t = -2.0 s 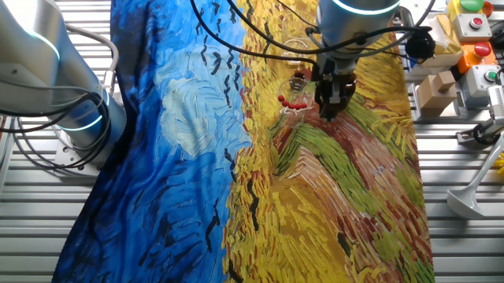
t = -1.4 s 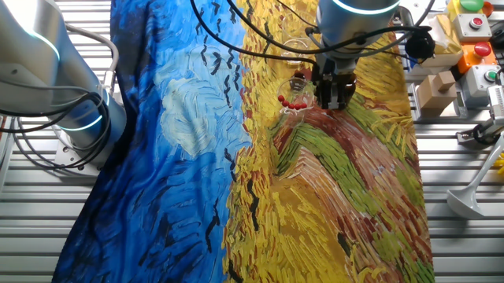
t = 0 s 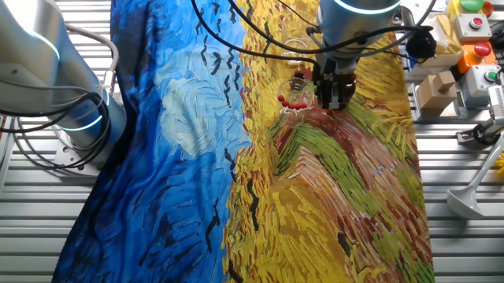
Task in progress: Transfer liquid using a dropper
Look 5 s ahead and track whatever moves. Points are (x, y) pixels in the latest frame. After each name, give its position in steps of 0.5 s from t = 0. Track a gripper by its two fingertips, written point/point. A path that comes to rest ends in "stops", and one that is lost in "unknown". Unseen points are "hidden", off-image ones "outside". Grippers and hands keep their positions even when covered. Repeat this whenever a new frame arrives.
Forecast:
gripper: (321, 104)/(321, 104) (321, 104)/(321, 104) (321, 104)/(321, 104) (319, 105)/(319, 105) (329, 120)/(329, 120) (334, 128)/(334, 128) (335, 128)/(335, 128) (333, 127)/(333, 127) (326, 121)/(326, 121) (332, 124)/(332, 124) (336, 126)/(336, 126)

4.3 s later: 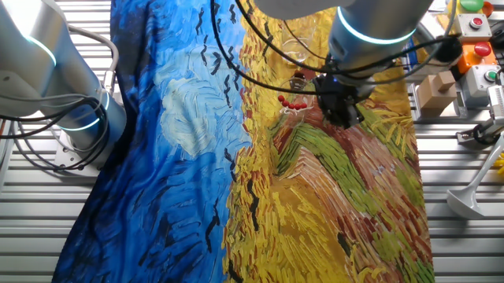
gripper: (327, 122)/(327, 122) (337, 126)/(337, 126) (336, 126)/(336, 126) (330, 119)/(330, 119) (313, 102)/(313, 102) (292, 98)/(292, 98) (280, 95)/(285, 101) stops

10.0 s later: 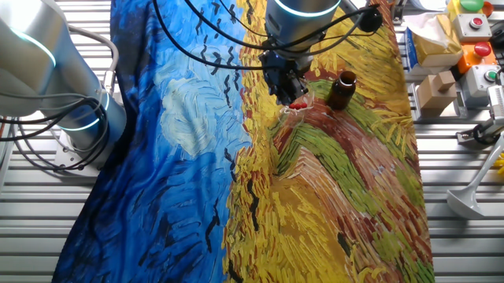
gripper: (275, 95)/(280, 102) (274, 95)/(279, 101) (276, 98)/(277, 99) (276, 99)/(276, 99) (276, 99)/(277, 99) (277, 95)/(277, 95) (279, 91)/(280, 92) (283, 92)/(283, 92) (286, 91)/(286, 91) (293, 88)/(294, 88) (298, 84)/(299, 84)

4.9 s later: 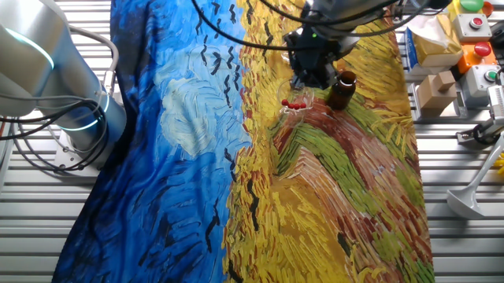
small red ball: hidden hidden hidden hidden (307, 71) (312, 71) (318, 72) (321, 73) (325, 73) (329, 71) (333, 69)
gripper: (297, 85)/(297, 85) (298, 83)/(298, 83) (299, 81)/(299, 81) (302, 76)/(303, 77) (308, 71)/(308, 71) (313, 70)/(313, 70) (320, 71)/(321, 72) (324, 71)/(325, 72) (327, 71)/(327, 71) (330, 71)/(330, 71) (335, 70)/(335, 70)

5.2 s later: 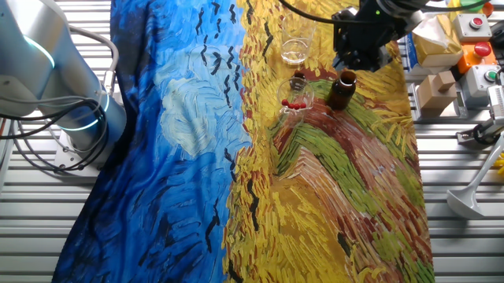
small red ball: (335, 68) (339, 67) (340, 66) (342, 66) (343, 65) (344, 67) (345, 69) (345, 70) (345, 72) (345, 75) hidden
gripper: (337, 69)/(337, 70) (340, 69)/(341, 69) (342, 68)/(342, 68) (343, 67)/(344, 67) (344, 67)/(344, 67) (345, 69)/(346, 69) (345, 70)/(346, 70) (346, 70)/(346, 71) stops

